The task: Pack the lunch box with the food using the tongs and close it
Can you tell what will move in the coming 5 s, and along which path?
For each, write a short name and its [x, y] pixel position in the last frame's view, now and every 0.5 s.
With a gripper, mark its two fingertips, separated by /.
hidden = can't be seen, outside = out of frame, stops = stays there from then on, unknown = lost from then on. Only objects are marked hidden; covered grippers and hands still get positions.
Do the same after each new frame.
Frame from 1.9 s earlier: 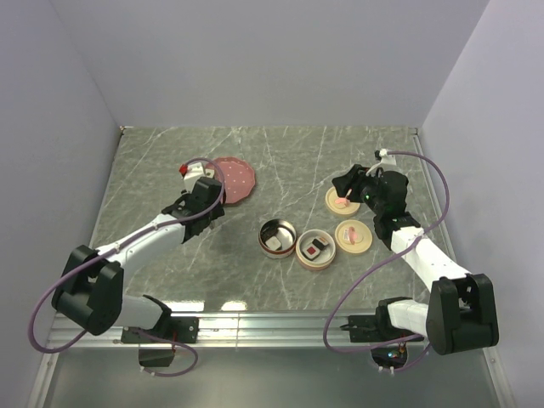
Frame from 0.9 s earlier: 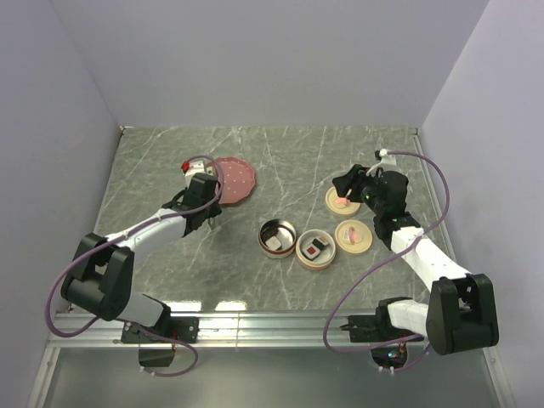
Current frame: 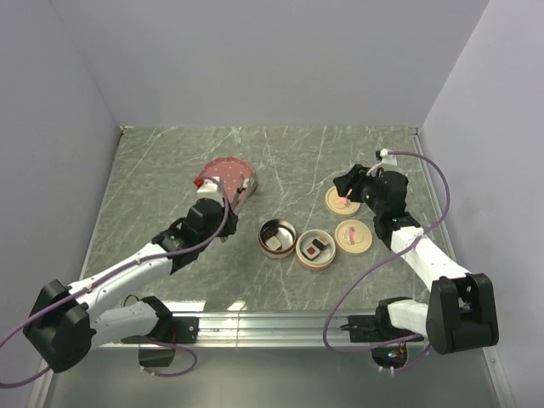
metal tongs: [237, 204] [263, 225] [270, 236] [271, 243] [267, 249] [267, 252] [268, 254] [269, 254] [265, 247] [245, 219] [210, 192]
sushi roll with green centre: [246, 184] [275, 206] [282, 217] [282, 224] [278, 230] [276, 234] [278, 237] [281, 240] [284, 242] stops
robot's left gripper: [228, 217]/[236, 217] [251, 237]/[259, 238] [254, 255]/[262, 258] [255, 264]/[263, 267] [252, 272]/[260, 274] [249, 274]/[258, 277] [252, 276]/[260, 278] [251, 276]/[262, 279] [249, 272]/[260, 276] [238, 245]/[251, 246] [205, 199]/[216, 196]

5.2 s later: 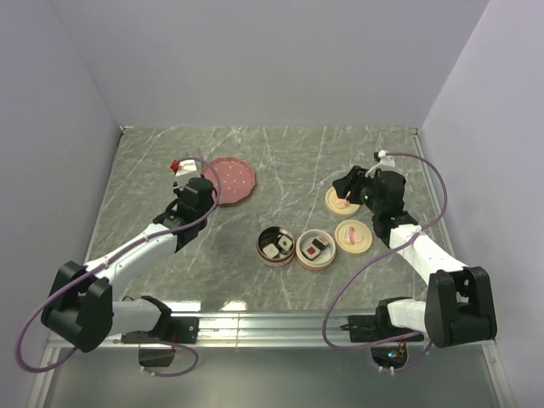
metal tongs: [194, 184] [183, 185] [177, 188] [176, 193] stops
cream lid with pink handle: [343, 201] [343, 201] [343, 201] [343, 201] [343, 201] [343, 201] [343, 201] [343, 201] [341, 200] [338, 199] [335, 191]
robot's left gripper: [195, 196]/[205, 193] [182, 194]/[192, 190] [179, 193]/[188, 188] [176, 199]/[187, 194] [173, 206]/[189, 198] [168, 200]/[189, 190] [186, 180]/[212, 172] [211, 183]/[234, 181] stops
robot's right gripper: [334, 182]/[347, 184] [334, 182]/[346, 184] [334, 182]/[346, 184] [333, 183]/[346, 185] [333, 184]/[345, 186] [333, 184]/[345, 186] [337, 182]/[349, 185] [339, 184]/[350, 188] [338, 194]/[347, 197] [339, 196]/[339, 196] [338, 189]/[338, 189]

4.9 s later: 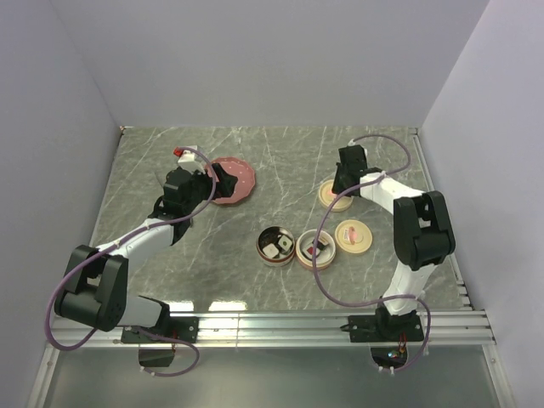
cream lid with pink handle: [336, 195] [330, 174] [304, 204] [278, 235] [274, 240] [269, 239] [270, 237] [272, 236] [266, 231] [261, 226] [261, 225]
round steel-lined lunch container: [275, 246] [275, 246] [275, 246] [275, 246] [275, 245] [269, 243] [270, 242] [272, 241] [266, 236] [261, 230] [261, 229]
robot's left gripper: [213, 179]/[236, 178] [214, 180]/[237, 179] [219, 187]/[241, 188] [229, 194]/[251, 198] [227, 205]/[249, 207] [238, 216]/[259, 219] [235, 231]/[256, 229] [242, 230]/[262, 227] [238, 222]/[259, 218] [231, 218]/[253, 215] [232, 218]/[254, 215]
robot's right gripper: [337, 192]/[337, 192] [334, 173]/[334, 173] [289, 208]/[289, 208] [279, 233]/[279, 233] [275, 238]/[275, 238] [270, 236]/[270, 236] [271, 234]/[271, 234] [272, 233]/[272, 233] [265, 226]/[265, 226] [261, 220]/[261, 220] [271, 212]/[277, 210]

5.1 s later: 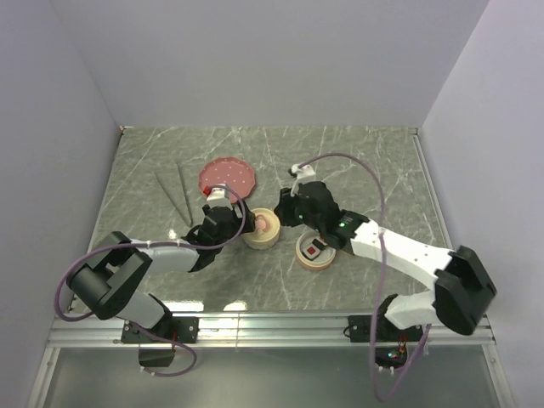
cream lid with pink handle and label: hidden hidden [353, 236] [353, 236] [353, 235] [355, 226] [331, 230] [313, 236] [312, 240] [316, 244] [316, 245]
robot's left gripper: [232, 218]/[254, 215] [228, 200]/[253, 197] [231, 207]/[254, 207] [231, 207]/[253, 208] [228, 207]/[251, 207] [229, 209]/[251, 209] [244, 216]/[266, 221] [257, 229]/[279, 237] [278, 243]/[299, 255] [283, 246]/[305, 258] [286, 246]/[308, 257]
robot's right gripper: [275, 210]/[282, 208] [316, 218]/[325, 219] [343, 232]/[351, 234] [345, 232]/[353, 234] [354, 233]/[356, 234] [358, 226]/[358, 226] [333, 222]/[333, 222] [314, 233]/[314, 233] [314, 237]/[314, 237] [317, 240]/[317, 240] [317, 241]/[317, 241]

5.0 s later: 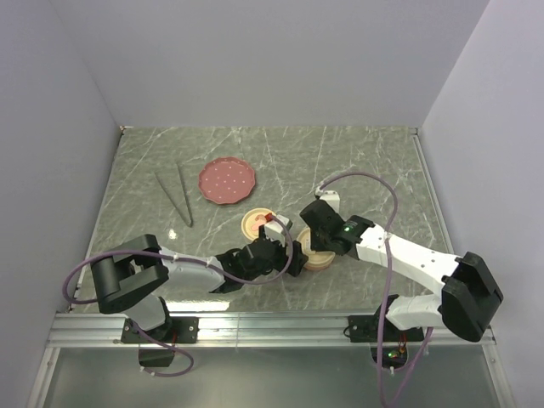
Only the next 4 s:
cream lid with pink handle and label: [316, 245] [316, 239] [319, 233] [310, 223] [304, 220] stops
round peach lunch container: [315, 250] [315, 244] [319, 238] [310, 228] [304, 225] stops
robot's left gripper: [286, 246]/[308, 257] [287, 245]/[310, 256] [290, 245]/[312, 256] [286, 232]/[311, 242] [252, 220]/[279, 225] [246, 218]/[273, 222] [225, 205]/[252, 204] [164, 194]/[188, 181] [157, 186]/[182, 172]
robot's right gripper: [317, 241]/[317, 241] [317, 235]/[317, 235] [323, 231]/[323, 231] [312, 220]/[312, 220] [301, 216]/[301, 216] [301, 223]/[311, 223] [314, 206]/[332, 208] [356, 187]/[372, 193] [363, 173]/[380, 180]

